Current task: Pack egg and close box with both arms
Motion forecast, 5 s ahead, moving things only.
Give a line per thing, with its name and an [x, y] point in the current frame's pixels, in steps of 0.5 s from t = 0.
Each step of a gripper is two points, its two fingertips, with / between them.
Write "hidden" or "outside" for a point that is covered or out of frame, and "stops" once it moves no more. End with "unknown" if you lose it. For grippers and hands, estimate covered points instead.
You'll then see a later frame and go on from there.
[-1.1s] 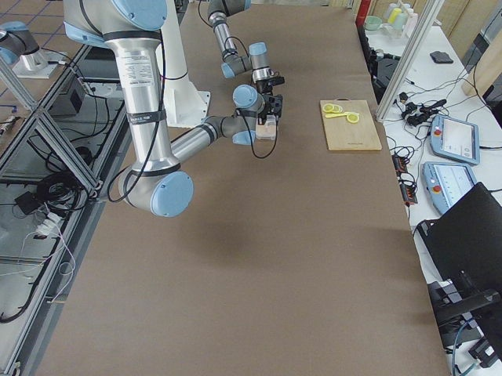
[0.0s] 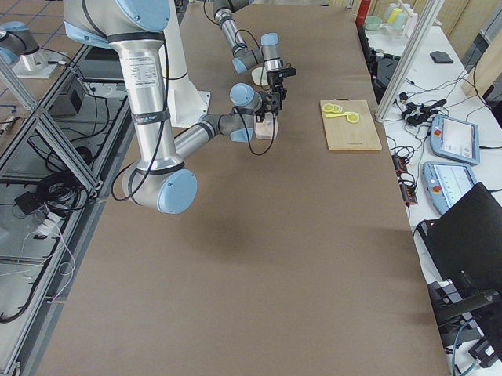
robot's left gripper: [279, 110]/[278, 110] [288, 88]/[282, 88] [297, 64]/[291, 63] [302, 51]/[295, 49] [307, 39]/[300, 38] [310, 24]/[304, 26] [311, 4]/[305, 9] outside/[290, 0] outside/[276, 0] stops
robot's right gripper: [266, 110]/[266, 112] [268, 108]/[268, 110] [268, 106]/[267, 109] [270, 103]/[269, 108] [279, 101]/[276, 119] [295, 122]/[293, 139] [303, 153]/[306, 172] [285, 212]/[290, 235] [264, 250]/[267, 278] stops

